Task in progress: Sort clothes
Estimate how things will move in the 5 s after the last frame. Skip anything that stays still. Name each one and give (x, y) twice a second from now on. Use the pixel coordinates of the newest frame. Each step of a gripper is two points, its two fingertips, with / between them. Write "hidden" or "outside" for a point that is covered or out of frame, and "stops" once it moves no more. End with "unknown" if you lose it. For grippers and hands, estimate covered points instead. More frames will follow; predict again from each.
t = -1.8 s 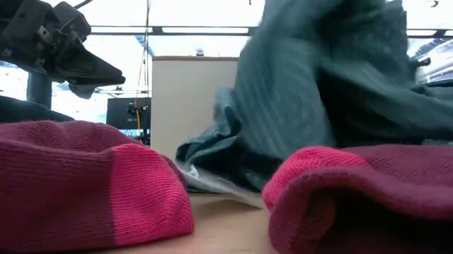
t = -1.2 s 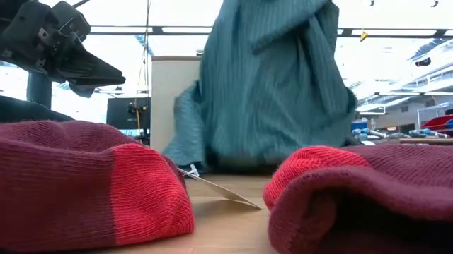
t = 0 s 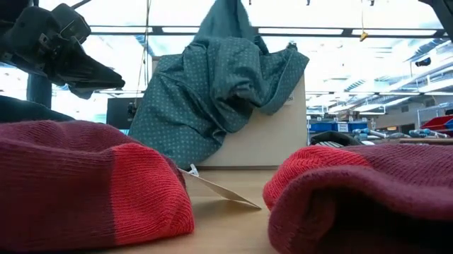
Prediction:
teal patterned garment: (214, 90) (211, 97) (211, 97) (210, 98) (209, 99) (202, 96) (201, 96) (202, 97) (202, 98) (197, 90) (206, 74)
robot's right gripper: outside (241, 57)/(244, 60) (237, 44)/(243, 50) (233, 17)/(238, 26) (217, 89)/(224, 93) (214, 143)/(222, 146) (221, 58)/(228, 64) (225, 19)/(228, 30) (234, 56)/(235, 60) (226, 32)/(226, 32) outside

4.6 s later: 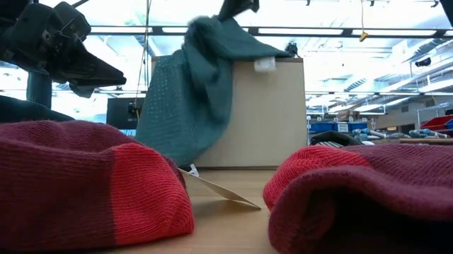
teal patterned garment: (195, 88) (209, 71) (217, 60) hidden hidden hidden hidden hidden hidden hidden hidden
beige storage box: (229, 113) (229, 113) (229, 113) (229, 113) (231, 113) (234, 112) (235, 112) (240, 112) (240, 112) (242, 112) (245, 112)
robot's right gripper: (220, 23)/(220, 23) (220, 2)/(220, 2) (224, 42)/(224, 42) (217, 93)/(222, 97) (240, 107)/(247, 111) (212, 30)/(218, 39) (194, 101)/(202, 104) (207, 107)/(214, 111) (197, 49)/(204, 55) (191, 109)/(199, 111) (204, 85)/(212, 88)

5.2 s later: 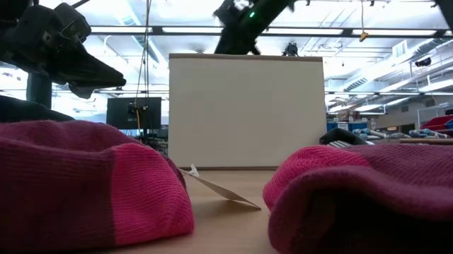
dark sock with white stripes: (348, 148) (348, 148) (348, 148) (348, 148) (353, 144) (354, 121) (321, 78) (263, 64) (228, 55) hidden hidden
robot's right gripper: (213, 60)/(220, 65) (292, 53)/(300, 55) (342, 92)/(353, 90) (367, 142)/(379, 140) (371, 156)/(372, 155) (350, 82)/(350, 82) outside outside (255, 75)/(255, 75) (223, 137)/(228, 139) (230, 81)/(237, 87)

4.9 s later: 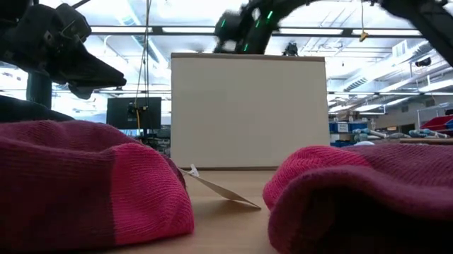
black garment: (39, 138) (39, 138) (39, 138) (39, 138) (39, 138) (40, 138) (69, 135) (133, 117) (191, 83) (211, 45) (229, 14)
robot's left gripper: (125, 82)/(122, 77) (125, 82)/(122, 77) (123, 80)/(120, 74) (116, 84)/(112, 77) (104, 86)/(102, 75) (100, 157)/(100, 152) (124, 148)/(124, 148) (161, 50)/(161, 50) outside outside outside
robot's right gripper: (227, 103)/(234, 108) (260, 30)/(266, 37) (313, 30)/(317, 38) (356, 95)/(359, 102) (357, 97)/(359, 104) (350, 89)/(352, 97) (342, 91)/(345, 98) (342, 91)/(344, 98) (341, 92)/(343, 98) (338, 90)/(340, 96) (338, 91)/(339, 96)

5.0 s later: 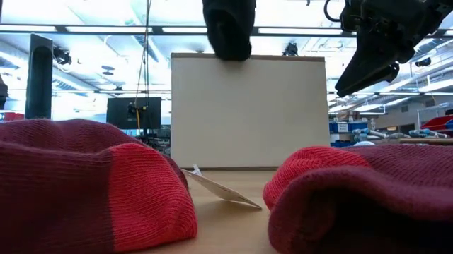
black garment: (229, 14) (240, 40) (249, 60) hidden hidden hidden hidden hidden hidden hidden hidden
robot's left gripper: outside outside (246, 40)/(246, 40) (246, 121)/(247, 121) (249, 99)/(251, 98) (237, 23)/(238, 20) outside (144, 8)/(142, 3) (132, 60)/(129, 55) (121, 84)/(119, 80) (117, 97)/(114, 92)
robot's right gripper: (338, 91)/(339, 96) (338, 91)/(339, 96) (338, 91)/(339, 96) (338, 91)/(339, 96) (338, 91)/(339, 96) (339, 92)/(340, 97) (345, 89)/(345, 96) (353, 92)/(344, 104) (315, 123)/(307, 130) (370, 108)/(360, 117) outside/(435, 167)

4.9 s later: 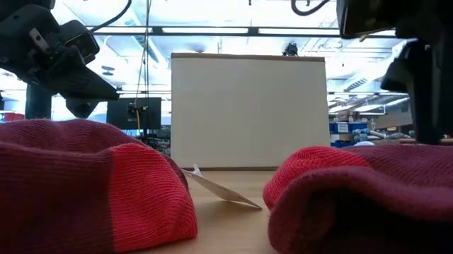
maroon and pink sock: (365, 200) (369, 190) (302, 104) (234, 18) hidden hidden hidden hidden hidden hidden hidden
robot's right gripper: (447, 134)/(429, 145) (443, 191)/(441, 191) (328, 57)/(328, 58) outside (246, 23)/(246, 24) (221, 88)/(227, 94) (219, 55)/(227, 70) (257, 31)/(265, 46) (304, 7)/(311, 31) (387, 119)/(390, 134) (417, 188)/(418, 189)

